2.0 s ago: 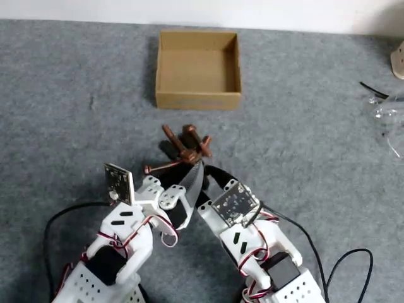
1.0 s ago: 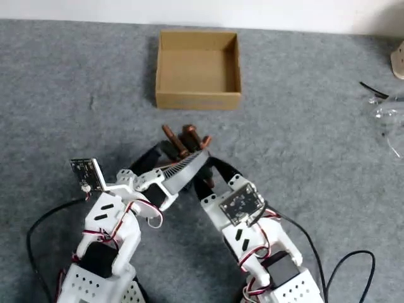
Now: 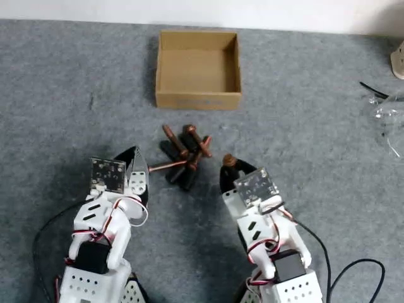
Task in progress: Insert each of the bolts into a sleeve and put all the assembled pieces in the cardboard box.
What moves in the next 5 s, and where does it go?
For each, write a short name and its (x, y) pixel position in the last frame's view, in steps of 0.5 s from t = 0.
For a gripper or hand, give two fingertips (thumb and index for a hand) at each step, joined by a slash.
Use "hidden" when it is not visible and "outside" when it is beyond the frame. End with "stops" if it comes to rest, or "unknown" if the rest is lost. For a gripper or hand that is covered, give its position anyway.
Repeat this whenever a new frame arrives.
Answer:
copper bolt: (232, 170) (240, 180) (239, 182) (239, 171) (237, 140) (235, 92) (232, 67) (228, 73) (224, 78) (225, 81) hidden
black sleeve: (232, 171) (239, 181) (239, 183) (239, 172) (237, 141) hidden hidden hidden hidden hidden hidden
right gripper: (223, 167)/(235, 160) (232, 179)/(244, 173) (232, 181)/(244, 175) (231, 171)/(244, 165) (229, 140)/(241, 135) (229, 93)/(241, 89) (228, 69)/(239, 66) (223, 76)/(235, 72) (219, 79)/(233, 75) (223, 71)/(240, 66) (219, 79)/(236, 72)
hand on the right: outside outside outside outside outside outside (294, 300)/(306, 286) (287, 300)/(297, 286) (282, 299)/(290, 286) outside outside

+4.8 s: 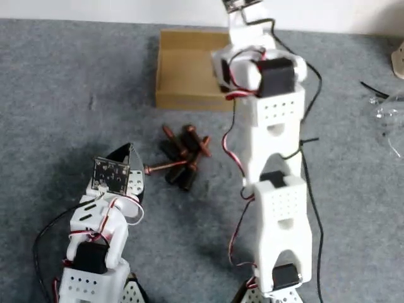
black sleeve: (187, 180) (187, 180) (187, 180) hidden hidden hidden hidden hidden hidden hidden (256, 179)
left gripper: (129, 143)/(133, 143) (129, 143)/(133, 143) (125, 142)/(128, 142) (121, 141)/(124, 141) (116, 140)/(119, 140) (114, 139)/(117, 139) (114, 139)/(117, 139) (114, 139)/(117, 139) (114, 139)/(117, 139) (119, 141)/(122, 141) (131, 146)/(134, 146)
right gripper: (228, 67)/(246, 61) (205, 96)/(223, 88) (185, 146)/(198, 138) (182, 156)/(197, 151) (178, 165)/(195, 164) (178, 171)/(196, 172) (184, 170)/(200, 171) (186, 174)/(198, 176) (192, 170)/(204, 172) (206, 168)/(218, 169) (238, 176)/(250, 175)

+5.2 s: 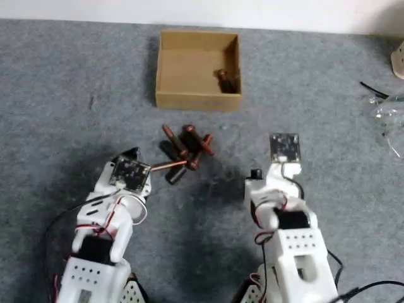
copper bolt: (165, 166) (165, 166) (165, 166) (165, 166) (165, 166) (165, 166) (164, 166) (161, 163) (158, 161) (136, 163) (110, 165)
black sleeve: (256, 179) (260, 172) (263, 168) stops
left gripper: (136, 148)/(140, 148) (153, 149)/(156, 151) (160, 152)/(164, 155) (158, 155)/(163, 163) (157, 158)/(163, 170) (158, 161)/(164, 171) (159, 162)/(162, 169) (156, 160)/(159, 168) (153, 159)/(156, 166) (132, 160)/(135, 167) (105, 163)/(108, 170)
right gripper: (251, 179)/(263, 177) (253, 172)/(267, 171) (254, 167)/(269, 167) stops

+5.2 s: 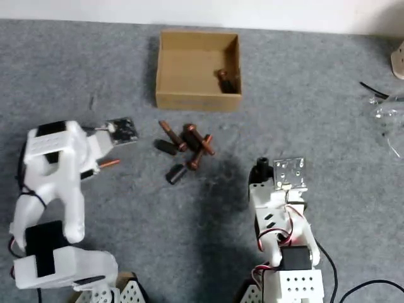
copper bolt: (100, 166) (64, 156) (61, 150) (63, 153) (64, 155) (64, 156) (64, 156) (64, 156) (65, 153) (63, 132) (62, 111)
left gripper: (95, 163)/(97, 170) (59, 153)/(62, 160) (55, 148)/(58, 155) (48, 147)/(59, 151) (42, 146)/(60, 148) (47, 149)/(64, 147) (51, 152)/(68, 146) (56, 155)/(70, 147) (61, 153)/(68, 148) (60, 133)/(66, 128) (58, 114)/(64, 109)

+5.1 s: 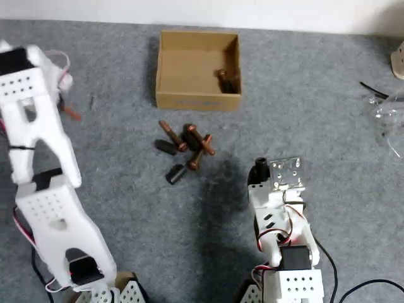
copper bolt: (61, 107) hidden hidden hidden (64, 147) (133, 138) (153, 130) (169, 130) (174, 132) (185, 142) (195, 157)
black sleeve: (262, 168) (262, 168) (262, 168) (262, 168) (262, 168) (262, 168) (253, 169) (228, 161) (207, 162) (204, 164) (205, 164)
left gripper: (57, 110)/(64, 105) outside outside (13, 122)/(20, 120) (65, 149)/(76, 145) (131, 139)/(142, 136) (149, 129)/(160, 126) (164, 130)/(176, 127) (168, 131)/(180, 128) (180, 143)/(192, 140) (190, 155)/(201, 154)
right gripper: (253, 167)/(268, 167) (253, 167)/(268, 167) (253, 167)/(268, 167) (253, 167)/(268, 167) (253, 167)/(268, 167) (253, 167)/(268, 167) (245, 169)/(259, 166) (220, 161)/(233, 156) (198, 162)/(211, 155) (195, 165)/(208, 156) (196, 166)/(210, 157)

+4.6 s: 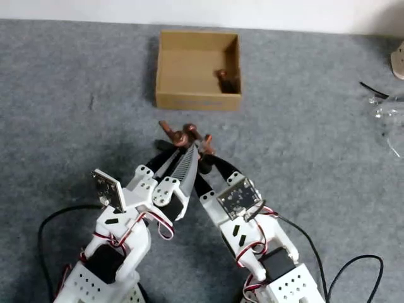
copper bolt: (188, 145) (196, 160) (204, 160) (213, 160) (220, 160) (225, 160) (230, 161) (224, 117) (218, 68) (213, 61) (214, 76)
black sleeve: (205, 164) (205, 164) (210, 163) (215, 161) (220, 160) (225, 161) (230, 161) (225, 144) hidden (211, 51) hidden
left gripper: (183, 146)/(194, 143) (191, 158)/(203, 157) (180, 151)/(189, 151) (168, 145)/(175, 145) (158, 141)/(163, 141) (157, 144)/(162, 144) (157, 147)/(161, 147) stops
right gripper: (195, 165)/(208, 157) (196, 166)/(211, 157) (201, 162)/(216, 154) (205, 158)/(220, 151) (210, 156)/(225, 149) (215, 157)/(229, 150) (220, 158)/(234, 151) (217, 118)/(229, 112) (212, 70)/(224, 66) (208, 62)/(220, 59) (208, 79)/(221, 75)
hand on the right: outside outside outside outside outside outside outside outside (300, 299)/(254, 294) (274, 298)/(239, 296) (263, 299)/(235, 297)

